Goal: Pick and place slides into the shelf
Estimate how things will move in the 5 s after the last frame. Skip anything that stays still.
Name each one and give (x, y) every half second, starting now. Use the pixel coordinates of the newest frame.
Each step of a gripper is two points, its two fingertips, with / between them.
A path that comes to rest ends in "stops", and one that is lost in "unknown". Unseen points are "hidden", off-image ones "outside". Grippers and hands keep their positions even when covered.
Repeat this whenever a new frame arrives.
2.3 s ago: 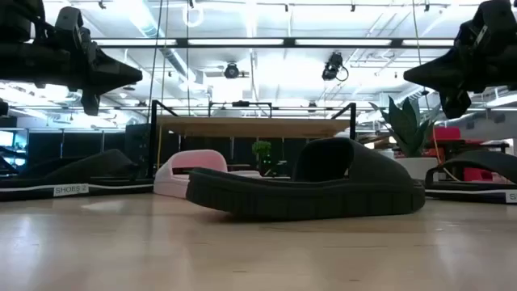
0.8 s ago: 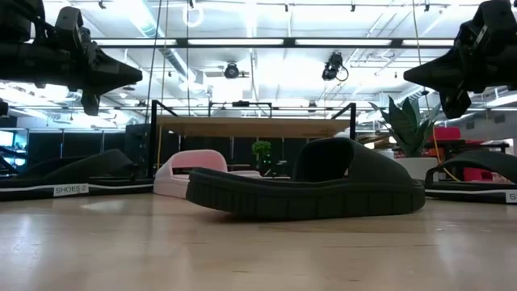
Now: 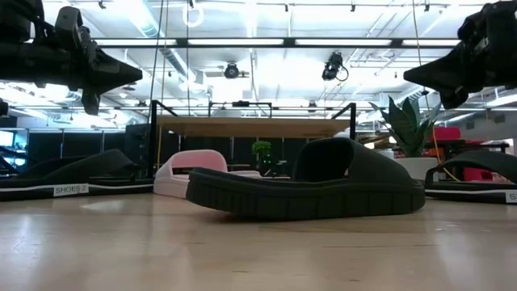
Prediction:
pink slide sandal: (207, 174) (207, 174) (207, 174) (207, 174) (207, 174) (207, 174) (207, 174) (203, 175) (212, 137) (220, 93) (208, 80)
robot's left gripper: (142, 76)/(142, 73) (141, 61)/(141, 59) (138, 45)/(137, 42) (155, 49)/(154, 42) (199, 87)/(201, 82) (212, 130)/(213, 129) (198, 144)/(200, 149) (193, 160)/(196, 165) (195, 156)/(195, 157) (239, 90)/(239, 90) (220, 43)/(221, 43)
robot's right gripper: (404, 75)/(404, 76) (403, 75)/(403, 75) (396, 85)/(396, 85) (393, 89)/(393, 90) (393, 87)/(393, 90) (391, 100)/(391, 102) (390, 122)/(390, 124) stops

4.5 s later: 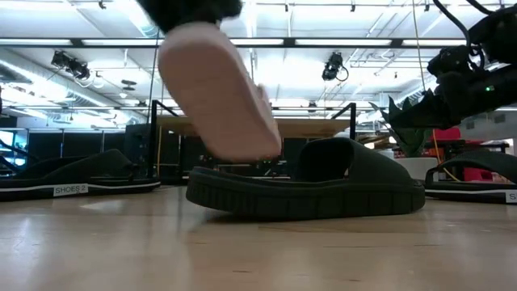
pink slide sandal: (220, 93) (208, 80) (202, 91) (195, 108) (187, 110) stops
wooden shelf with black frame: (253, 143) (253, 143) (253, 143) (246, 143) (238, 143) stops
robot's left gripper: (239, 90)/(239, 90) (220, 43)/(221, 43) (198, 83)/(198, 84) (197, 100)/(197, 101) (190, 100)/(190, 105) (188, 83)/(187, 92) (202, 71)/(204, 76) (205, 65)/(207, 68) stops
robot's right gripper: (390, 124)/(390, 125) (390, 124)/(390, 125) (390, 124)/(390, 125) (390, 124)/(391, 126) (390, 124)/(391, 126) (403, 60)/(397, 70) (406, 31)/(404, 43) outside outside outside outside

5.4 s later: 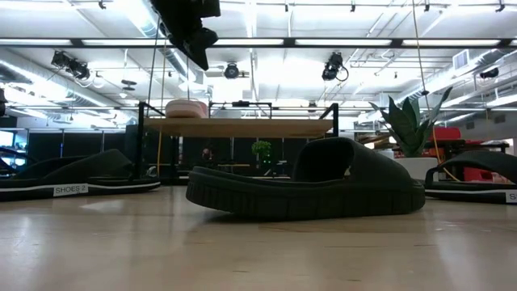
pink slide sandal: hidden hidden hidden hidden hidden hidden (353, 35) (287, 76) (244, 89) (234, 101) (233, 105)
robot's left gripper: (205, 66)/(207, 68) (205, 67)/(207, 68) (205, 67)/(206, 68) (205, 67)/(206, 68) (205, 67)/(206, 68) (205, 67)/(206, 68) (202, 61)/(203, 61) (183, 29)/(184, 29) (178, 32)/(180, 33) stops
robot's right gripper: outside outside outside outside outside outside outside (265, 69)/(266, 69) (246, 77)/(247, 77) (235, 88)/(236, 88) (233, 96)/(236, 94)

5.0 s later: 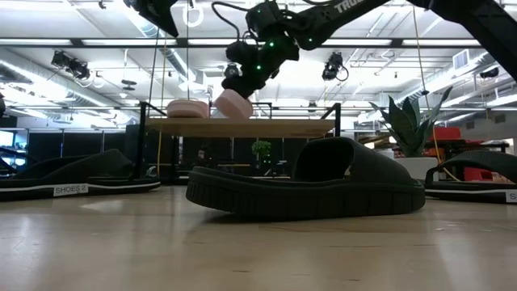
pink slide sandal: (187, 110) (187, 110) (187, 110) (187, 110) (187, 110) (187, 110) (187, 110) (185, 110) (175, 110) (167, 109) (167, 109)
pink slide sandal: (233, 105) (229, 104) (229, 103) (233, 107) (231, 111) (231, 111) (231, 111) (226, 110) (212, 109) (205, 108) (205, 108)
wooden shelf with black frame: (239, 143) (239, 143) (239, 143) (239, 143) (239, 143) (239, 143) (239, 143) (237, 143) (231, 143) stops
robot's left gripper: (176, 35)/(177, 35) (168, 41)/(169, 42) (167, 42)/(168, 42) (167, 42)/(168, 42) (161, 46)/(162, 46) (153, 49)/(154, 49) stops
robot's right gripper: (233, 96)/(236, 94) (227, 94)/(234, 90) (230, 97)/(237, 93) (230, 96)/(236, 91) (227, 89)/(234, 85) (265, 66)/(267, 66) (265, 116)/(265, 116) (244, 125)/(244, 125) (228, 116)/(228, 116) (241, 107)/(241, 107) (271, 57)/(271, 57)

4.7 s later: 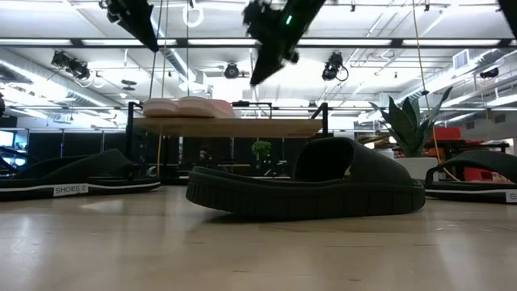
black slide sandal: hidden hidden hidden hidden hidden hidden hidden hidden hidden (6, 77) (153, 57)
robot's left gripper: (157, 51)/(157, 51) (152, 44)/(153, 43) (77, 42)/(77, 37) outside outside outside outside outside outside outside (180, 39)/(180, 39)
robot's right gripper: (251, 83)/(251, 83) (275, 57)/(275, 57) (279, 69)/(279, 69) (270, 73)/(270, 73) (269, 77)/(269, 77) (270, 78)/(270, 78) (269, 78)/(270, 78) (270, 78)/(270, 78) (269, 78)/(270, 78) (271, 80)/(271, 80) (324, 92)/(324, 91)

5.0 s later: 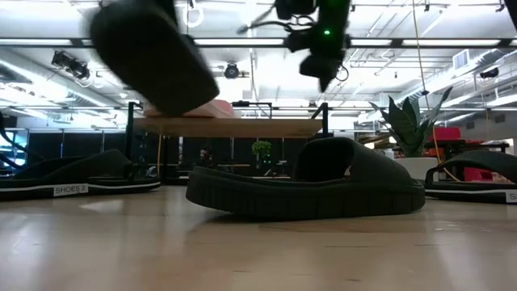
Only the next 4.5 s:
black slide sandal: (153, 57) (223, 70) (265, 81) (261, 96) (254, 107) stops
robot's left gripper: (180, 39)/(180, 39) (232, 42)/(232, 42) (281, 52)/(281, 52) (261, 81)/(261, 81) (249, 89)/(250, 90) (249, 87)/(252, 91) (262, 32)/(265, 34) (257, 19)/(260, 21) (253, 29)/(255, 29) (253, 29)/(255, 29)
robot's right gripper: (324, 92)/(324, 91) (354, 54)/(355, 54) (377, 33)/(377, 33) (382, 53)/(382, 52) (396, 58)/(397, 58) (394, 48)/(394, 48) (376, 77)/(376, 77) (330, 54)/(330, 56) (303, 71)/(302, 80) (298, 134)/(300, 135)

